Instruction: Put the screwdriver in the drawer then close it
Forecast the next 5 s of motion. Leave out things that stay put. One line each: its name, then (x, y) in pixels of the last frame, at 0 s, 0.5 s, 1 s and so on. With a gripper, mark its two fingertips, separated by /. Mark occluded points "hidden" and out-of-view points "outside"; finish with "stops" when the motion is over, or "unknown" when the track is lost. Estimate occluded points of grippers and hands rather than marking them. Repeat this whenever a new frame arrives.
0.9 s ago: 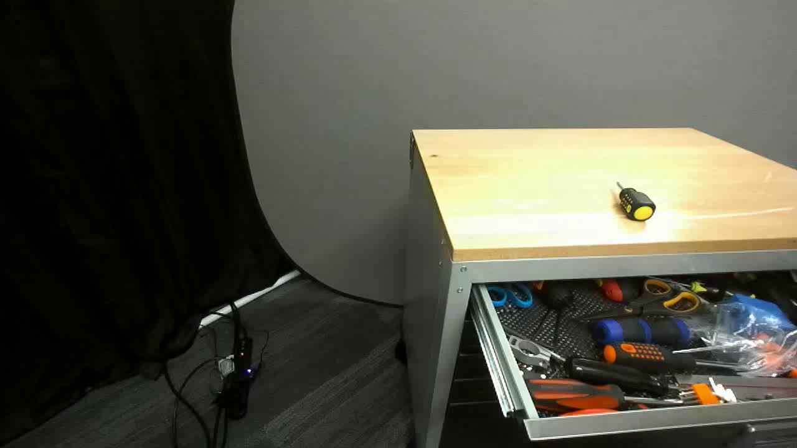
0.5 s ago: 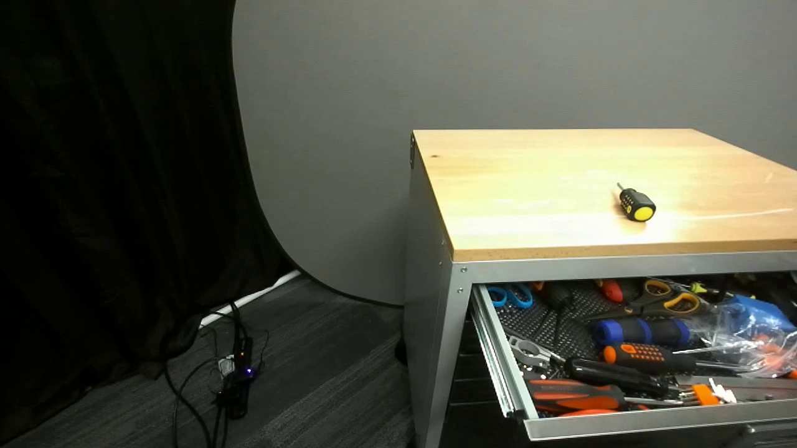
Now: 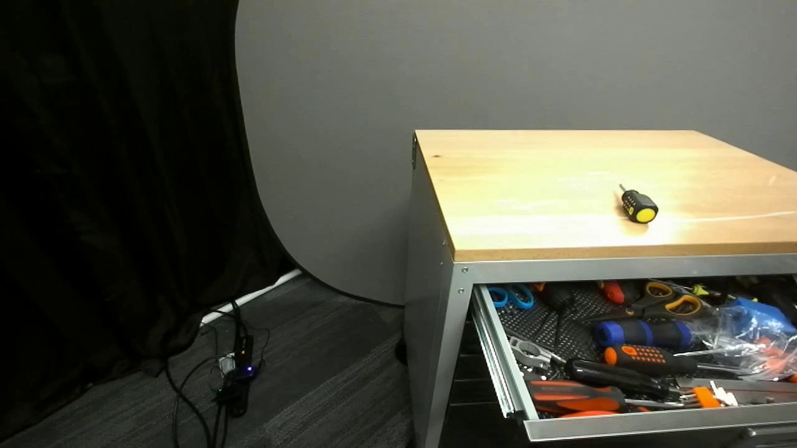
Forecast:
stubby black and yellow screwdriver: (639, 205) (641, 206) (641, 207) (641, 207) (644, 206) (648, 206) (682, 215) (771, 243) (762, 327) (741, 373) (740, 372)
black robot gripper: outside outside (736, 158)/(796, 190) (646, 173)/(707, 204) (638, 185)/(687, 205) (636, 197)/(671, 205) (665, 215)/(693, 215) outside outside outside outside

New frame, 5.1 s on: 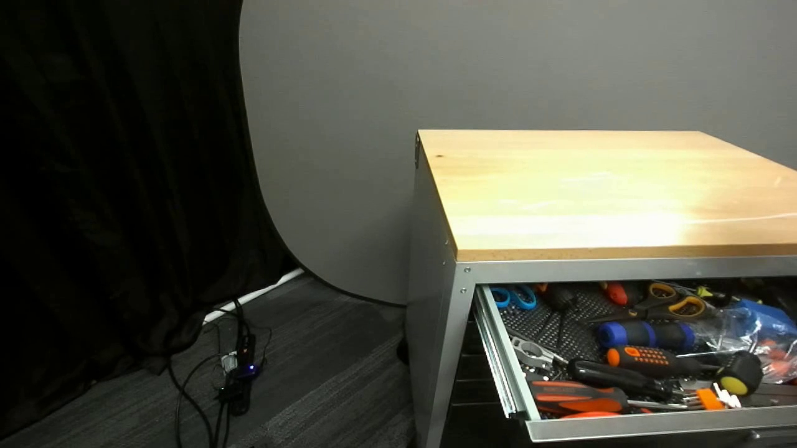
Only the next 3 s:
stubby black and yellow screwdriver: (740, 372) (735, 367) (702, 333) (668, 299) (644, 286) hidden hidden
metal tool drawer: (666, 366) (663, 361) (651, 342) (640, 323) (632, 312) (628, 300) (628, 300)
black robot gripper: outside outside outside (759, 342)/(771, 349) (721, 310)/(730, 316) (708, 286)/(717, 292) (765, 281)/(775, 288)

